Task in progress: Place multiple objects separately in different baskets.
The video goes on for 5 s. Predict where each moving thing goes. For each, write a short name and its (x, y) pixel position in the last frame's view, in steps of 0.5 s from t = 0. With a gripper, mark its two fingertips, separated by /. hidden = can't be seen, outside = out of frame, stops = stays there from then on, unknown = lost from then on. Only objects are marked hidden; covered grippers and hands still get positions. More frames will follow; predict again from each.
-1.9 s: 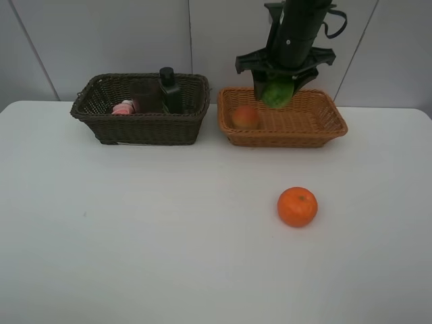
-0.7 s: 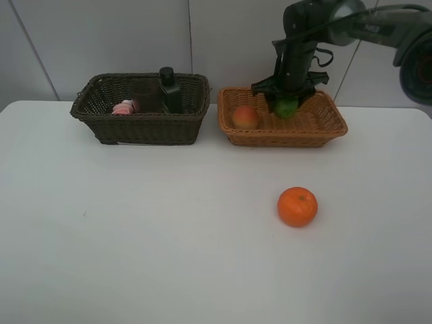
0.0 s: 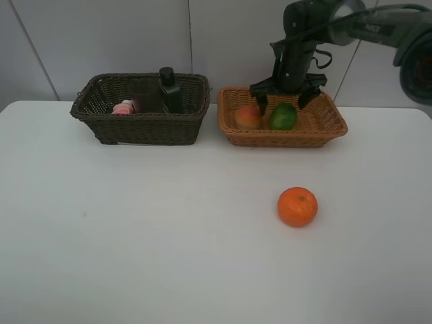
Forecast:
black gripper: (263, 115)/(300, 109) (263, 79)/(306, 73) (267, 57)/(314, 49) (283, 86)/(334, 74) (302, 144)/(352, 127) (285, 182)/(333, 166) (277, 207)/(322, 190) (278, 213)/(320, 195) (280, 217)/(322, 198) (278, 223)/(318, 203) (279, 224)/(317, 204)

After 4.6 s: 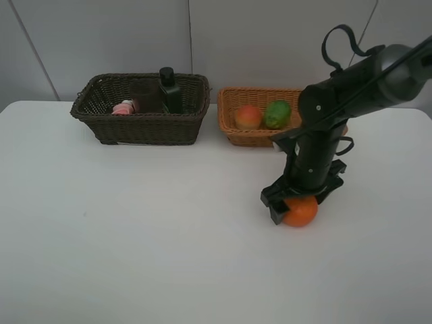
orange: (297, 207) (297, 207) (298, 207) (298, 206) (311, 183) (315, 132) (316, 117) (316, 103) (314, 102) (310, 107) (312, 119)
black gripper: (277, 224)/(317, 204) (279, 224)/(317, 204) (280, 224)/(316, 204) (281, 221)/(317, 203) (290, 199)/(329, 180) (294, 147)/(334, 130) (295, 130)/(334, 115) (297, 115)/(333, 103) (295, 114)/(330, 103) (291, 118)/(325, 107) (287, 119)/(324, 108)

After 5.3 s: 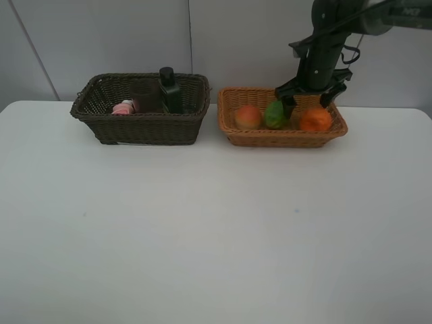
black gripper: (287, 119)/(324, 107) (300, 83)/(342, 72) (328, 46)/(380, 34) (367, 89)/(423, 73) outside outside outside outside outside outside outside

